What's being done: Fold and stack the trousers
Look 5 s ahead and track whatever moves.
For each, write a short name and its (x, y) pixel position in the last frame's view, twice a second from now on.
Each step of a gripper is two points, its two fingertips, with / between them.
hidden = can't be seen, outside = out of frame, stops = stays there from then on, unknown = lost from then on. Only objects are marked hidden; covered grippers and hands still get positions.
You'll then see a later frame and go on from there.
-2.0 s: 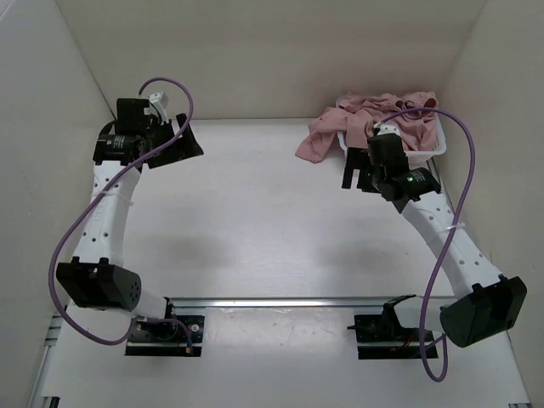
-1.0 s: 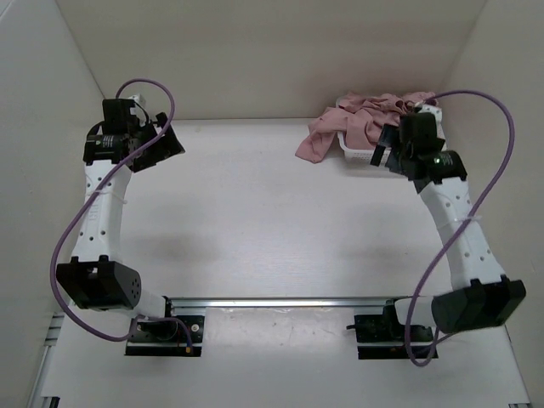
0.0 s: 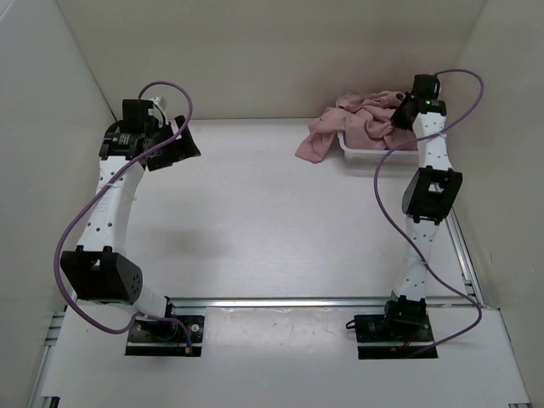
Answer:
pink trousers: (370, 122) (357, 110) (302, 208) (297, 218) (296, 215) (294, 181) (293, 113) (289, 194) (288, 204) stops
robot's left gripper: (172, 163)/(199, 153) (170, 164)/(197, 154) (159, 170)/(187, 159) (205, 249)/(228, 239) (226, 258)/(247, 249) (220, 179)/(220, 179) (184, 151)/(196, 146) (201, 192)/(201, 192) (192, 209)/(215, 198) (157, 208)/(176, 193) (167, 210)/(167, 210)
robot's right gripper: (394, 123)/(394, 123) (357, 52)/(357, 52) (310, 215)/(329, 212) (289, 177)/(317, 175) (273, 183)/(276, 182) (283, 113)/(283, 113) (352, 133)/(374, 133) (397, 207)/(397, 207) (375, 214)/(387, 220) (375, 207)/(387, 221) (396, 218)/(408, 239)

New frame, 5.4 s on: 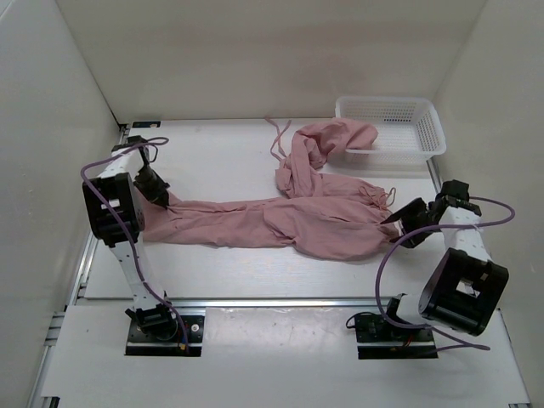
pink trousers: (286, 204) (286, 205) (286, 206) (286, 209) (286, 211) (286, 211) (277, 169) (286, 184) (295, 187) (296, 187) (292, 196)
robot's left gripper: (167, 207)/(167, 207) (164, 200)/(164, 200) (140, 130)/(140, 130) (133, 201)/(150, 185) (148, 248)/(166, 227) (170, 247)/(170, 247) (149, 132)/(149, 132) (130, 189)/(150, 168) (144, 207)/(158, 193) (167, 200)/(181, 186) (163, 153)/(163, 153)
robot's right gripper: (383, 223)/(391, 239) (380, 221)/(380, 221) (421, 131)/(421, 131) (412, 230)/(414, 233) (385, 250)/(395, 265) (380, 247)/(389, 261) (395, 158)/(395, 158) (420, 219)/(420, 219) (417, 227)/(417, 227) (414, 224)/(414, 224) (422, 196)/(422, 196)

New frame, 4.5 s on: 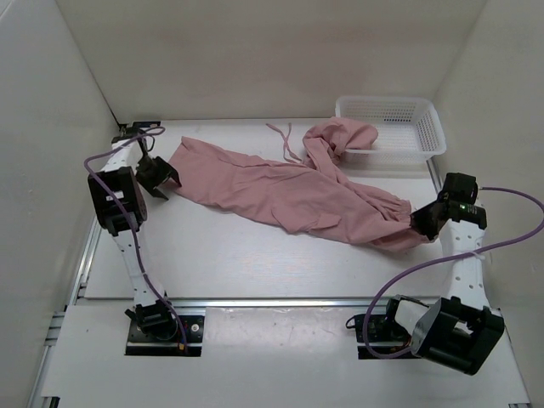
pink trousers: (296, 187) (291, 197) (287, 206) (288, 217) (288, 217) (288, 217) (282, 223) (280, 224) (280, 224) (280, 224) (274, 220)
robot's left gripper: (168, 199)/(180, 186) (160, 150)/(160, 150) (128, 193)/(131, 190) (129, 186)/(149, 167) (203, 197)/(227, 190) (196, 231)/(220, 223) (190, 195)/(217, 186) (219, 166)/(245, 160) (270, 176)/(294, 172) (300, 192)/(300, 192) (278, 146)/(278, 146)
robot's right gripper: (413, 225)/(413, 225) (423, 192)/(423, 192) (413, 239)/(413, 240) (417, 221)/(422, 229) (318, 170)/(342, 176) (319, 174)/(320, 174) (282, 204)/(282, 204) (318, 170)/(345, 170) (382, 207)/(398, 220) (372, 201)/(383, 215) (391, 194)/(391, 194)

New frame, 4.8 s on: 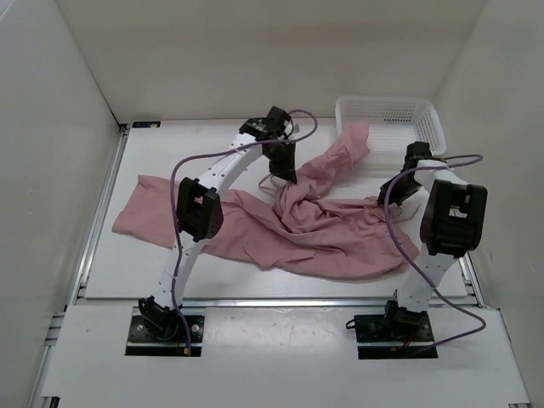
pink trousers: (280, 223) (264, 216) (253, 212) (253, 212) (253, 213) (261, 188) (264, 202) (263, 207) stops
robot's left gripper: (295, 182)/(295, 182) (221, 130)/(240, 123) (218, 171)/(221, 170) (275, 172)/(301, 172) (294, 184)/(294, 184) (171, 89)/(171, 89) (170, 110)/(170, 110) (186, 107)/(186, 107) (156, 169)/(175, 156) (167, 195)/(182, 184) (176, 235)/(195, 221)
robot's right gripper: (380, 203)/(380, 203) (398, 195)/(398, 195) (404, 215)/(404, 215) (404, 216)/(404, 216) (404, 216)/(404, 216) (417, 205)/(417, 205) (431, 201)/(431, 201) (427, 198)/(427, 198) (408, 193)/(424, 210) (401, 218)/(409, 227) (378, 237)/(392, 253)

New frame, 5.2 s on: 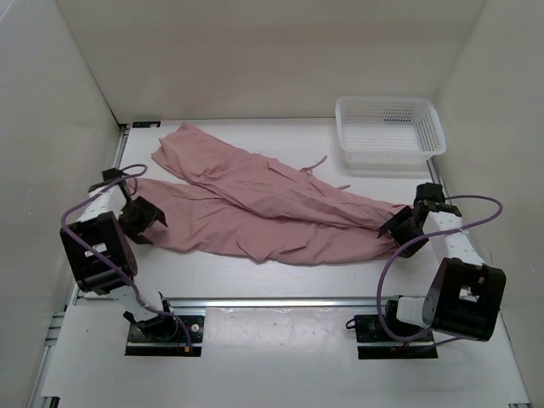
pink trousers: (261, 206) (261, 206) (264, 182) (273, 176) (273, 205) (272, 214) (272, 214) (270, 215) (264, 221) (254, 230) (254, 230)
robot's left gripper: (153, 242)/(166, 226) (145, 239)/(148, 234) (142, 202)/(142, 202) (130, 160)/(130, 160) (116, 213)/(132, 189) (168, 161)/(187, 149) (175, 179)/(193, 167) (179, 174)/(179, 174) (158, 194)/(158, 194) (141, 199)/(161, 183) (156, 151)/(177, 136)
robot's right gripper: (381, 237)/(393, 252) (385, 240)/(398, 255) (399, 223)/(399, 223) (422, 185)/(422, 185) (425, 222)/(438, 245) (405, 211)/(405, 211) (401, 215)/(401, 215) (396, 217)/(399, 220) (386, 218)/(389, 221) (387, 209)/(396, 216) (383, 191)/(392, 203)

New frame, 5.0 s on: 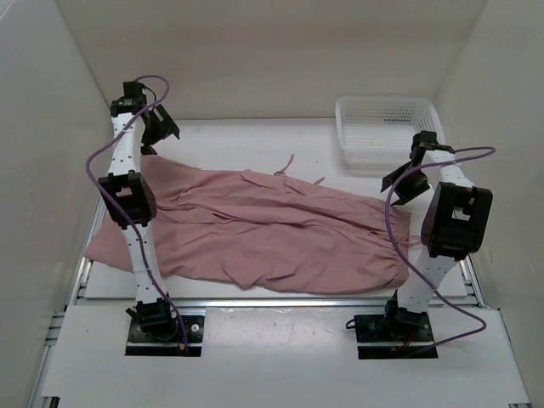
pink trousers: (254, 230) (254, 230) (253, 220) (255, 212) (255, 212) (255, 212) (254, 214) (253, 214) (253, 214) (256, 206) (256, 205)
robot's left gripper: (158, 153)/(178, 139) (176, 170)/(178, 169) (165, 155)/(165, 155) (158, 144)/(175, 128) (150, 159)/(160, 151) (163, 179)/(169, 174) (154, 189)/(156, 188) (142, 221)/(159, 203) (152, 232)/(169, 216) (159, 201)/(176, 187) (145, 197)/(154, 189)
robot's right gripper: (383, 192)/(392, 204) (385, 208)/(386, 210) (397, 189)/(397, 189) (404, 166)/(417, 182) (408, 189)/(421, 204) (394, 206)/(409, 223) (392, 207)/(407, 224) (396, 207)/(405, 218) (382, 239)/(385, 243) (388, 219)/(393, 227) (399, 208)/(409, 222)

